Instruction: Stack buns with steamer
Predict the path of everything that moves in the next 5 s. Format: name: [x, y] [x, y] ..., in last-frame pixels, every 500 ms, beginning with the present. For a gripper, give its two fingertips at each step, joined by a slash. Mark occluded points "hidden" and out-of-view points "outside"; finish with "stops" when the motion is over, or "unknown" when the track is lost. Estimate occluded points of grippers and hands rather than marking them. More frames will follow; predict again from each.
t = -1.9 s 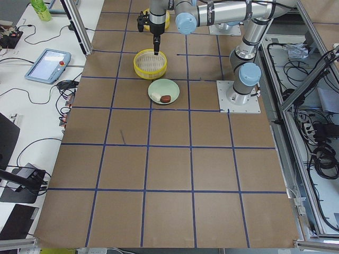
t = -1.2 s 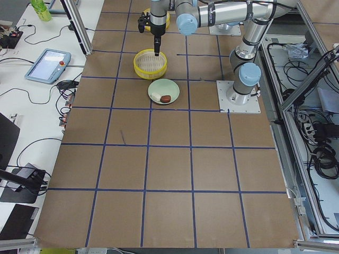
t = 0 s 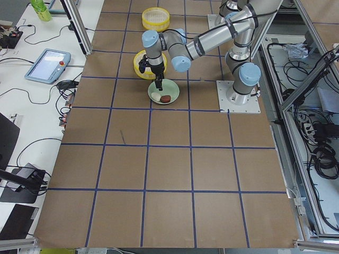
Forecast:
white bun: [156, 96] [156, 96] [156, 96] [156, 94] [156, 89] [155, 84] [153, 75] [151, 66] [149, 58] [147, 62] [146, 67]
yellow steamer tier: [156, 20] [156, 20] [156, 20] [156, 20] [156, 20] [156, 20] [154, 17] [151, 15] [149, 13] [149, 22] [148, 31]
robot's left gripper: [161, 90]/[163, 80] [159, 96]/[160, 86] [157, 100]/[158, 91] [155, 101]/[156, 95] [155, 98]/[155, 94] [154, 86]/[154, 85] [153, 63]/[153, 62] [149, 54]/[149, 54] [148, 59]/[148, 52] [149, 60]/[149, 50] [145, 64]/[147, 54]
robot's right gripper: [162, 0]/outside outside outside outside [161, 3]/outside [158, 9]/[159, 2] [153, 13]/[154, 7] [153, 12]/[153, 11] [149, 4]/[149, 3] [150, 10]/[150, 9] [154, 23]/[154, 22]

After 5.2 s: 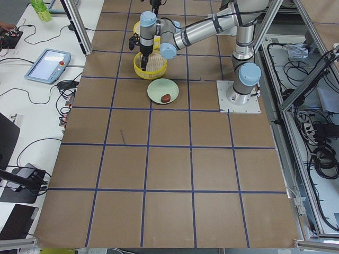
brown bun: [166, 98] [166, 98] [166, 98] [166, 97] [166, 96] [163, 88] [159, 78] [157, 69] [155, 63] [154, 60] [153, 58]
yellow steamer tier: [148, 34] [149, 43] [151, 52] [151, 53] [151, 53] [151, 54] stops
robot's left gripper: [144, 70]/[147, 60] [153, 90]/[156, 79] [162, 100]/[164, 89] [164, 100]/[165, 90] [164, 97]/[164, 95] [159, 89]/[159, 88] [157, 78]/[157, 77] [154, 68]/[154, 68] [152, 62]/[153, 61] [151, 60]/[151, 60] [150, 58]/[150, 57]
robot's right gripper: [154, 24]/[154, 24] [154, 35]/[154, 34] [155, 43]/[155, 42] [153, 43]/[154, 42] [153, 43]/[153, 42] [152, 44]/[152, 43] [152, 45]/[152, 44] [152, 46]/[152, 45] [151, 47]/[152, 45] [150, 45]/[150, 44] [148, 34]/[150, 29]

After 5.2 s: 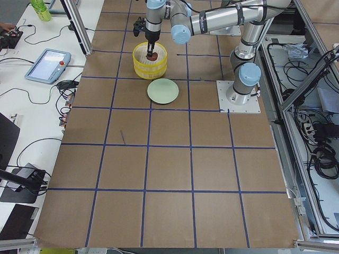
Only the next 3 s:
brown bun: [152, 57] [150, 58] [148, 59] stops
robot's left gripper: [150, 56]/[150, 56] [151, 52]/[151, 52] [147, 50]/[147, 47] [147, 51]/[146, 41] [147, 55]/[148, 45] [158, 52]/[159, 40] [160, 49]/[161, 37]
robot's right gripper: [150, 24]/[152, 19] [163, 1]/outside outside outside outside stops

